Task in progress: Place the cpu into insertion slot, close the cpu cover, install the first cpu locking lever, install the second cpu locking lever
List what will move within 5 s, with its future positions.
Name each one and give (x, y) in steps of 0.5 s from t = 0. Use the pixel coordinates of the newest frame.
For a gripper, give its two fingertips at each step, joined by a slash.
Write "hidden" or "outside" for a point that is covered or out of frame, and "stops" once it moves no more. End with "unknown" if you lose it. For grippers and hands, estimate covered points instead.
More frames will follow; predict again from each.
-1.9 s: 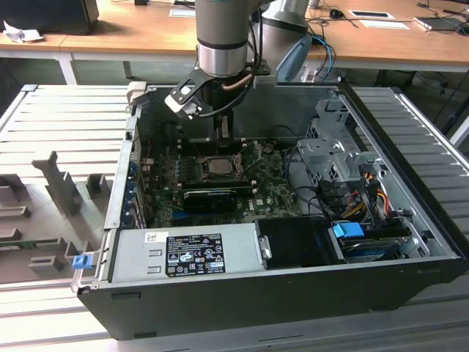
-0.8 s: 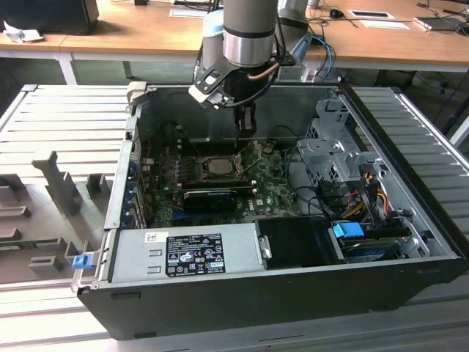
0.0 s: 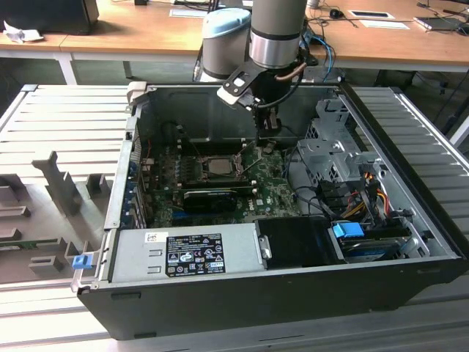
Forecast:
metal cpu cover: (249, 157) (249, 157) (249, 157) (243, 155) (238, 154) (232, 157) (221, 166) stops
gripper: (260, 148)/(260, 148) (270, 150)/(270, 150) (268, 152)/(268, 152) (256, 153)/(256, 153) (251, 153)/(251, 153) (243, 154)/(243, 154) (240, 158)/(240, 158) (236, 159)/(236, 159) (231, 160)/(231, 159) (226, 160)/(226, 160) (224, 160)/(224, 160)

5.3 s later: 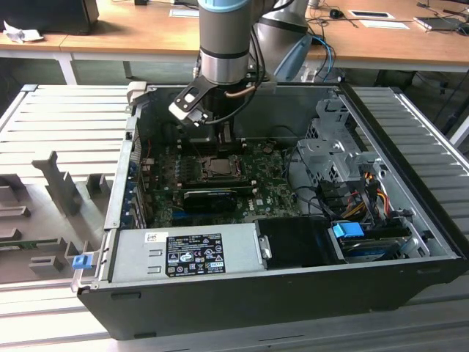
gripper: (223, 160)/(223, 160) (222, 160)/(222, 160) (222, 158)/(222, 158) (222, 155)/(222, 155) (222, 148)/(222, 148) (223, 143)/(223, 143) stops

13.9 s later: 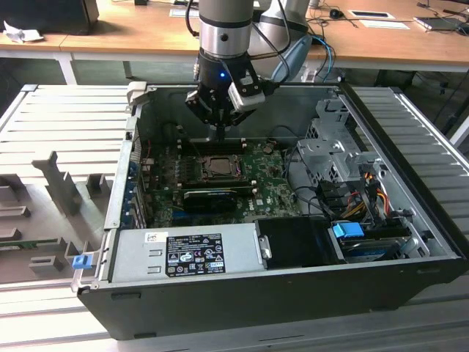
gripper: (221, 143)/(220, 143) (221, 143)/(220, 143) (220, 144)/(220, 144) (211, 144)/(211, 144) (202, 145)/(202, 145) (194, 146)/(194, 146) (186, 148)/(185, 148) (182, 148)/(181, 148) (182, 146)/(181, 146) (182, 143)/(181, 143) (184, 142)/(184, 142)

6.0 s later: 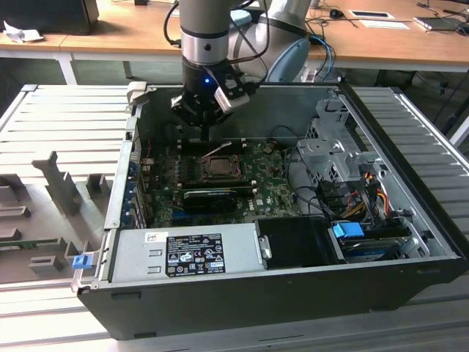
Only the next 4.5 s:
gripper: (206, 143)/(206, 143) (215, 142)/(215, 142) (215, 144)/(215, 144) (215, 147)/(215, 147) (216, 148)/(216, 148) (219, 150)/(219, 150) (221, 150)/(221, 150) (223, 151)/(223, 151) (225, 153)/(225, 153) (226, 154)/(226, 154)

